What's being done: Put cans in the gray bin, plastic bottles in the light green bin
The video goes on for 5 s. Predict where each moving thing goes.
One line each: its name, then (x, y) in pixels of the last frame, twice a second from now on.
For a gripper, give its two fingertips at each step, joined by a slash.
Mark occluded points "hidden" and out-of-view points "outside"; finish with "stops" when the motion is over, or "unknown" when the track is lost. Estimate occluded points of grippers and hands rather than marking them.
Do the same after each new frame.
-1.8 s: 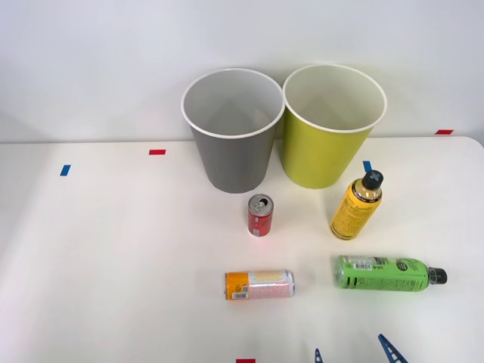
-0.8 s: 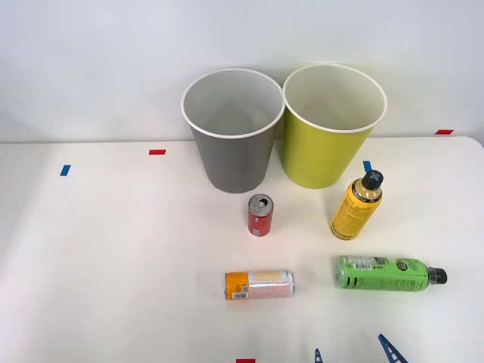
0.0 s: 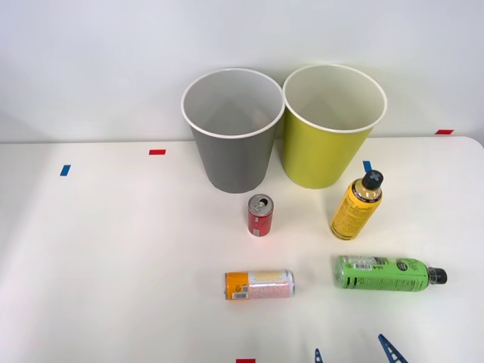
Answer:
robot's right gripper: (320, 353)/(379, 339) (320, 353)/(379, 339) (320, 353)/(379, 339) (320, 353)/(379, 339) (328, 346)/(387, 331) (348, 344)/(399, 314) (356, 328)/(393, 283) (356, 311)/(384, 263) (360, 302)/(383, 251) (377, 295)/(390, 243) (385, 311)/(393, 254)

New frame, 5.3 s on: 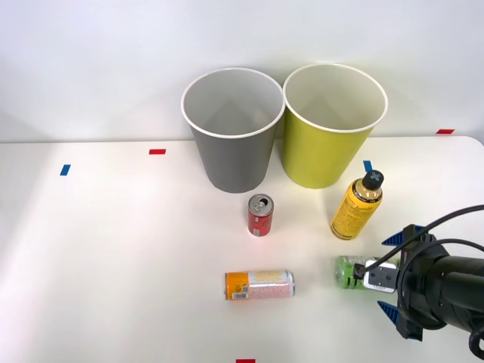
green plastic bottle: (388, 274) (388, 274) (388, 274) (388, 274) (389, 273) (378, 270) (349, 243) (333, 206) (323, 138) (334, 94) (346, 51)
robot's right gripper: (382, 302)/(386, 248) (378, 307)/(378, 253) (368, 300)/(369, 248) (358, 300)/(357, 249) (368, 279)/(368, 265) (359, 274)/(360, 270) (330, 235)/(333, 231) (317, 199)/(321, 196) (310, 125)/(315, 123) (331, 34)/(336, 33) (350, 1)/(355, 1)

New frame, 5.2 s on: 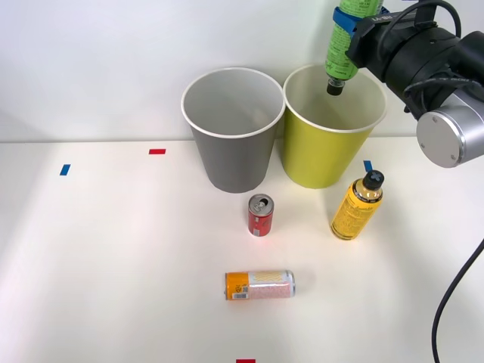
green plastic bottle: (350, 34) (331, 85) (328, 115) (332, 135) (334, 134) (333, 138) stops
robot's right gripper: (348, 7)/(353, 7) (332, 17)/(360, 11) (316, 29)/(368, 17) (329, 48)/(386, 32) (379, 116)/(440, 101) (398, 185)/(456, 180) (384, 239)/(435, 244) (382, 257)/(435, 263) (364, 278)/(418, 271) (358, 324)/(418, 313) (352, 359)/(413, 347)

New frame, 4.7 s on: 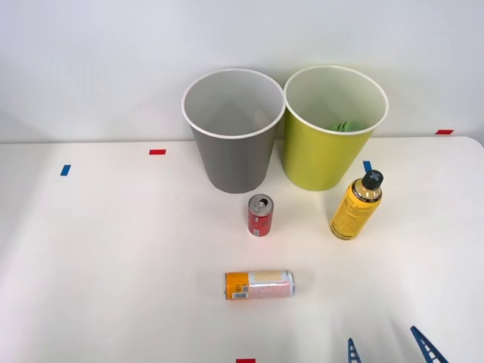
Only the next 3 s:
robot's right gripper: (354, 341)/(412, 330) (353, 360)/(414, 349) stops

